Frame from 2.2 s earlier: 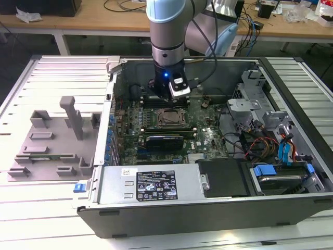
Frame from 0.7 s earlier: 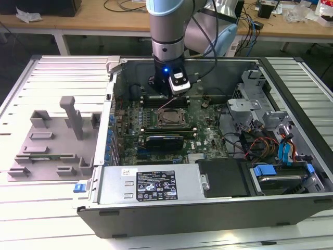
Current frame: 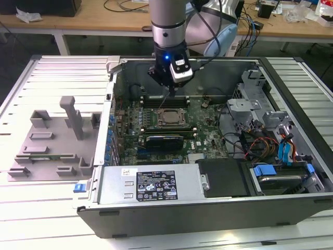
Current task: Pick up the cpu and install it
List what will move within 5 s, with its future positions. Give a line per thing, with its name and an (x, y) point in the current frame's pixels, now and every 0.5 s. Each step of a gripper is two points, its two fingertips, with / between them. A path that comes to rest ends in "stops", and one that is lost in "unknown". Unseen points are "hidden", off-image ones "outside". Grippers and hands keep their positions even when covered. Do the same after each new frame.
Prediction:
metal CPU socket lever: (164, 101) (165, 102) (166, 103) (166, 103) (166, 103) (167, 104) (167, 105) (168, 105) stops
gripper: (172, 95)/(172, 95) (173, 90)/(173, 90) (170, 90)/(169, 90) (168, 92)/(167, 92) (167, 93)/(167, 93) (168, 98)/(167, 98) (169, 102)/(168, 102) (170, 104)/(170, 104) (171, 105)/(171, 105) stops

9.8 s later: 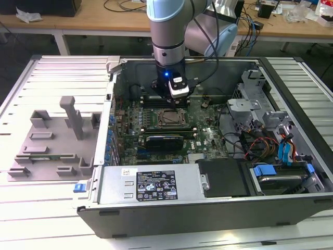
gripper: (174, 108)/(174, 108) (174, 107)/(174, 107) (174, 108)/(174, 108) (175, 108)/(174, 108) (175, 107)/(174, 106) (175, 105)/(175, 105) (175, 101)/(175, 101) (175, 107)/(175, 107) (174, 112)/(174, 112) (174, 116)/(174, 116) (173, 116)/(173, 116)

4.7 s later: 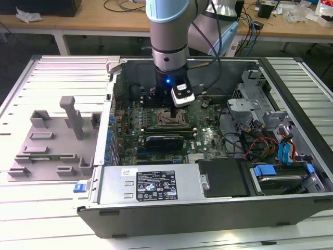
gripper: (174, 116)/(174, 116) (173, 116)/(173, 116) (173, 115)/(173, 115) (174, 110)/(173, 110) stops

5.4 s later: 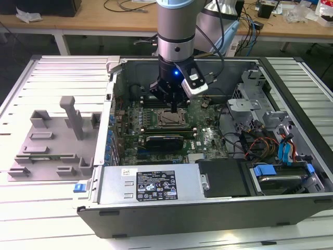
gripper: (174, 111)/(173, 111) (174, 112)/(173, 112) (174, 112)/(173, 112) (174, 113)/(174, 113) (175, 118)/(174, 118) (175, 120)/(175, 120) (172, 121)/(172, 121) (170, 122)/(170, 122) (169, 123)/(169, 123) (167, 123)/(167, 123) (164, 124)/(163, 124)

